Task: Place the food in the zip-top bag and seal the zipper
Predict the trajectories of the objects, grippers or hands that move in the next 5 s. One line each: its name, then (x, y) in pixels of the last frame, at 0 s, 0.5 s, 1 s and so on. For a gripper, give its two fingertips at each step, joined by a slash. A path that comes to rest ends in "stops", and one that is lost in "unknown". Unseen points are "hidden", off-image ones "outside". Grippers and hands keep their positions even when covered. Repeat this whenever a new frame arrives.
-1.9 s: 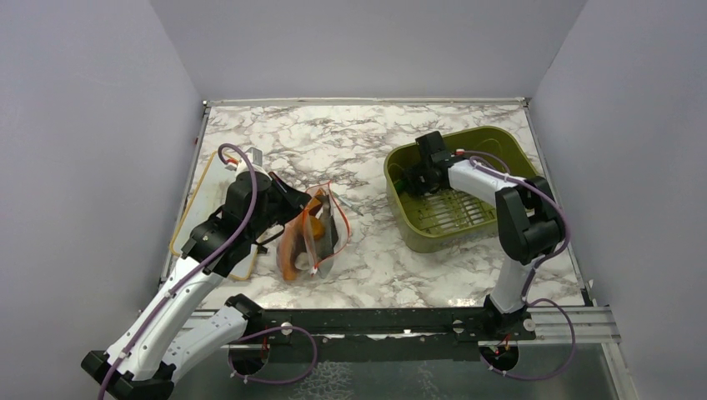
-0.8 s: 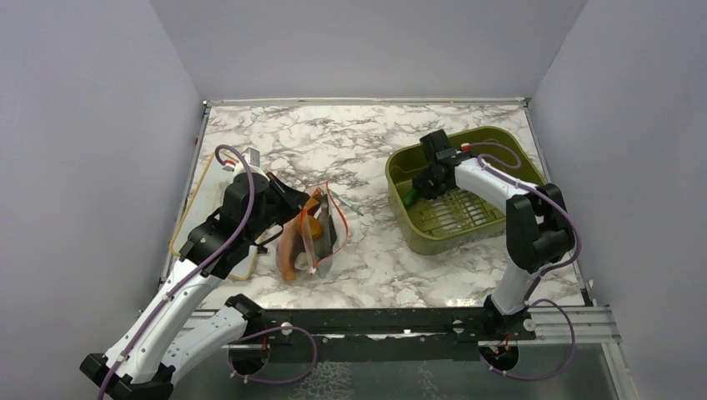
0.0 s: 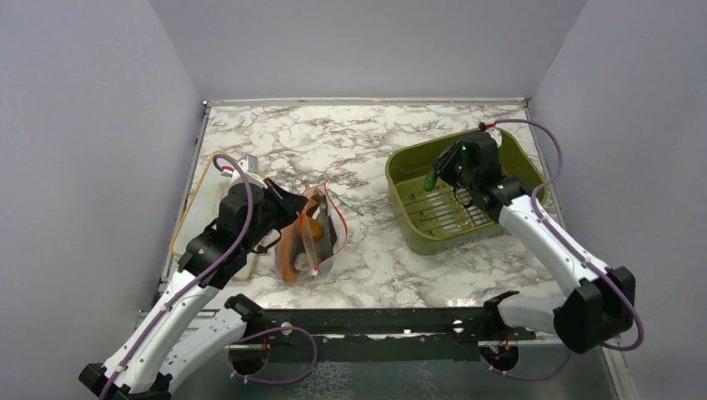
clear zip-top bag with orange zipper: (310, 233) (313, 233) (313, 233) (313, 232) (315, 230) (316, 228) (317, 228) (317, 228) (318, 228) (318, 229) (329, 229)
long green pepper: (440, 167) (435, 155) (396, 180) (356, 204) (333, 216) (329, 222) (330, 229) (331, 235) (330, 236) (329, 236) (328, 242)
robot's right gripper: (436, 163)/(442, 167) (427, 159)/(432, 159) (376, 193)/(379, 191) (340, 220)/(343, 218) (324, 218)/(328, 217) (321, 232)/(326, 231) (323, 234)/(330, 233) (321, 234)/(335, 227) (344, 221)/(355, 217) (347, 231)/(348, 230) (349, 227)/(350, 227)

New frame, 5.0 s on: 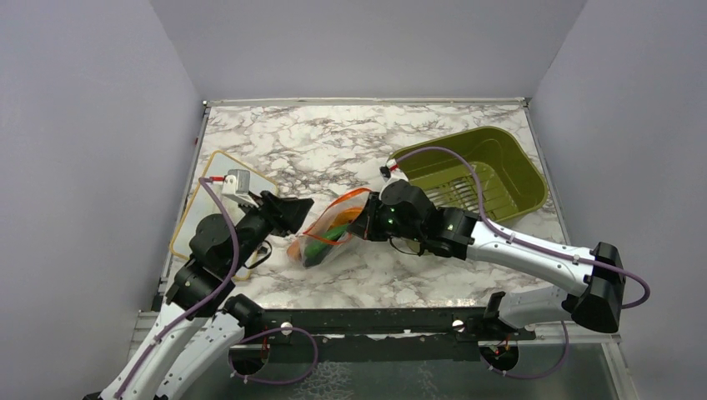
clear zip-top bag with orange zipper: (329, 229) (339, 225) (341, 222) (342, 225) (343, 234) (343, 242) (344, 249) (340, 250) (340, 252) (342, 259) (344, 267)
long green pepper: (328, 242) (333, 238) (333, 239) (335, 239) (338, 244) (342, 250) (345, 254) (340, 256) (340, 257) (342, 262) (344, 266)
robot's left gripper: (300, 197)/(312, 199) (302, 215)/(316, 232) (308, 232)/(313, 245) (311, 242)/(311, 243) (314, 247)/(314, 248) (315, 251)/(315, 251) stops
robot's right gripper: (349, 227)/(350, 227) (352, 222)/(353, 222) (354, 222)/(355, 222) (356, 223)/(357, 224) (361, 225)/(369, 219) (333, 250)/(336, 232) (321, 253)/(321, 239) (314, 259)/(314, 250) (317, 256)/(317, 253) (329, 255)/(329, 253) (346, 255)/(346, 253)

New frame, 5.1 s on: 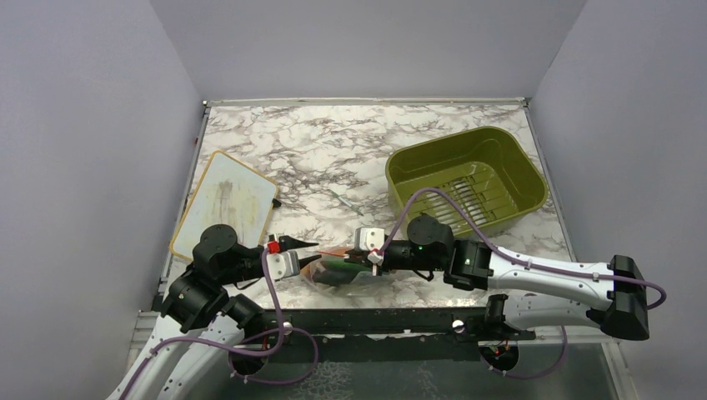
clear zip-top bag with orange zipper: (345, 269) (347, 269) (348, 269) (350, 263) (353, 254) (348, 246) (346, 248) (333, 265) (329, 253) (336, 235) (350, 221)
long green pepper: (345, 267) (343, 270) (342, 268) (343, 259) (343, 248) (336, 240) (336, 240) (327, 261) (329, 249) (336, 232) (350, 220)
robot's left gripper: (321, 245)/(322, 255) (328, 248)/(329, 263) (331, 254)/(331, 254) (325, 242)/(326, 243) (315, 225)/(315, 225) (300, 207)/(301, 208) (295, 212)/(296, 212) (296, 224)/(296, 225) (298, 206)/(299, 206) (300, 177)/(313, 184) (289, 168)/(321, 181)
robot's right gripper: (345, 257)/(345, 254) (342, 258)/(342, 256) (341, 257)/(341, 255) (363, 255)/(363, 252) (396, 251)/(397, 249) (406, 244)/(407, 241) (407, 245)/(407, 242) (374, 275)/(374, 273) (375, 232)/(376, 231) (367, 221)/(376, 213) (359, 215)/(386, 194)

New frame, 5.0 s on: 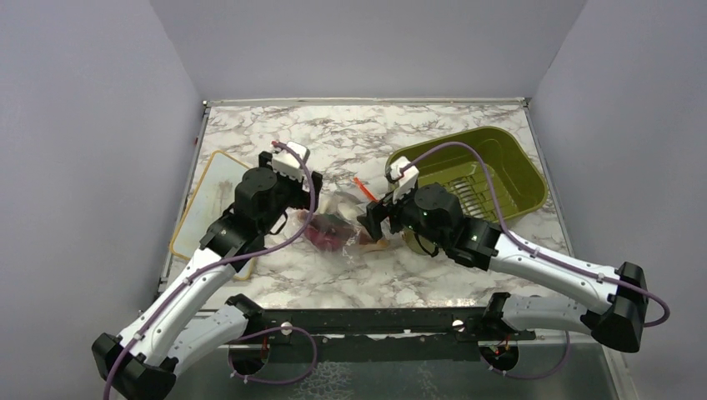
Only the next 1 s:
robot's left gripper: (290, 168)/(321, 181) (276, 166)/(312, 174) (272, 179)/(306, 186)
robot's right gripper: (359, 215)/(386, 194) (376, 196)/(407, 184) (395, 195)/(424, 188)

